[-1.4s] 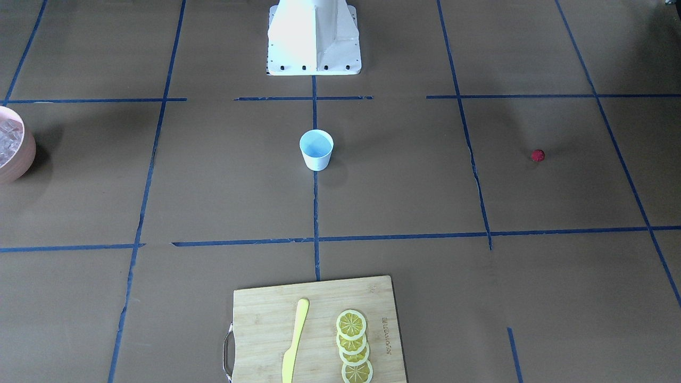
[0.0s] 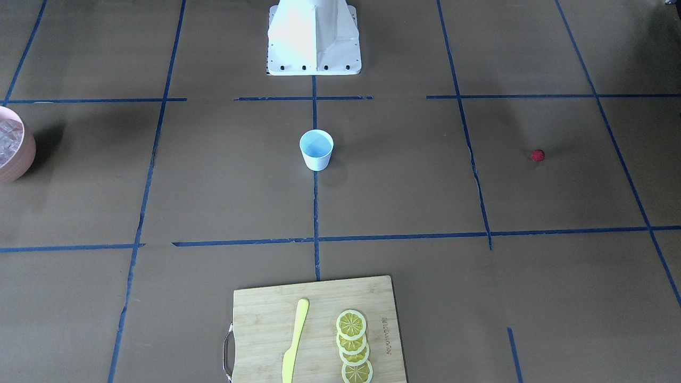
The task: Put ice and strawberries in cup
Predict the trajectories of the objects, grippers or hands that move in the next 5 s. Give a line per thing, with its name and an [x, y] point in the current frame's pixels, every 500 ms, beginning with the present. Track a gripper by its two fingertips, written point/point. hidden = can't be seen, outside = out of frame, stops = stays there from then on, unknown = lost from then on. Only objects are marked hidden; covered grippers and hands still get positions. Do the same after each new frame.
clear ice cube: hidden hidden hidden hidden hidden hidden hidden hidden hidden [124, 112] [252, 107]
left gripper: outside outside outside outside outside outside outside outside outside [133, 110]/[123, 106] [259, 106]/[250, 102]

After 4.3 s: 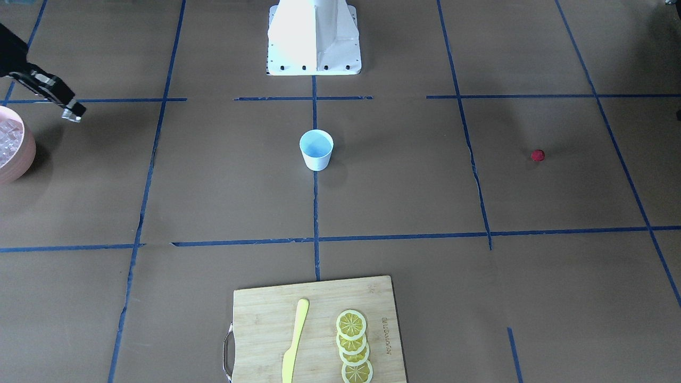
clear ice cube: [72, 115] [225, 105] [280, 117] [313, 129] hidden hidden hidden hidden hidden hidden hidden
left gripper: [82, 113]/[72, 110] [232, 104]/[223, 100] [287, 116]/[278, 112] [321, 131]/[311, 125] [319, 145]/[301, 132] [243, 146]/[221, 134] [167, 146]/[142, 137] [98, 145]/[70, 137] [46, 143]/[23, 135] [12, 145]/[0, 135] outside

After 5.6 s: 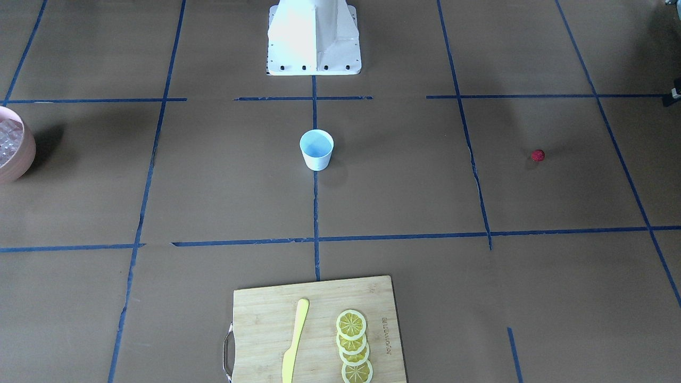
clear ice cube: hidden hidden hidden hidden hidden hidden hidden hidden [287, 121] [309, 128] [312, 136]
left gripper: outside outside outside outside outside outside [62, 139]/[56, 135] [202, 126]/[193, 121] [293, 123]/[282, 117] [316, 130]/[305, 125] [318, 137]/[307, 133]

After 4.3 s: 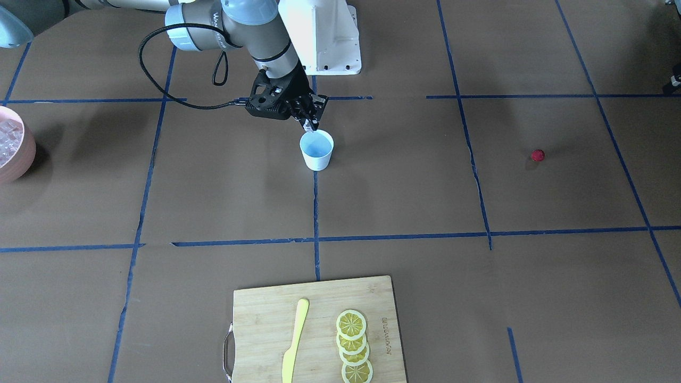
left gripper: [315, 128]/[304, 122] [318, 135]/[306, 130] [316, 140]/[300, 136] [307, 144]/[276, 138] [236, 140]/[201, 133] [130, 134]/[98, 125] [38, 128]/[9, 118] outside outside outside outside

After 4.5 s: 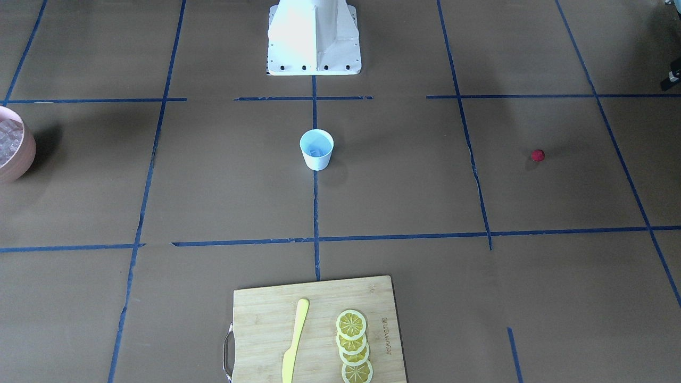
clear ice cube: hidden hidden hidden hidden hidden [71, 132] [137, 131] [233, 130] [312, 129] hidden hidden
left gripper: outside outside outside outside outside [79, 137]/[69, 128] [144, 135]/[135, 127] [238, 133]/[230, 126] [317, 132]/[308, 125] [321, 139]/[306, 128] [314, 145]/[294, 129]

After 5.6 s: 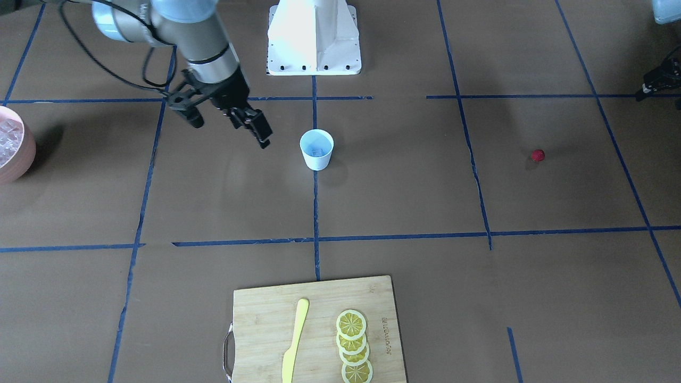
red strawberry: [537, 155] [537, 155] [537, 155] [537, 155] [537, 155] [537, 155] [536, 154] [467, 145] [385, 133] [328, 128] [321, 135]
left gripper: [265, 146]/[238, 127] [137, 138]/[116, 123] [15, 130]/[0, 120] outside outside outside outside outside outside outside outside
right gripper: [637, 99]/[651, 94] [601, 115]/[614, 107] [565, 130]/[578, 120] [550, 141]/[566, 132] [534, 151]/[553, 143] [527, 157]/[545, 152] [528, 157]/[542, 157] [459, 147]/[473, 148] [377, 136]/[392, 136] [321, 130]/[336, 131] [313, 138]/[328, 138]

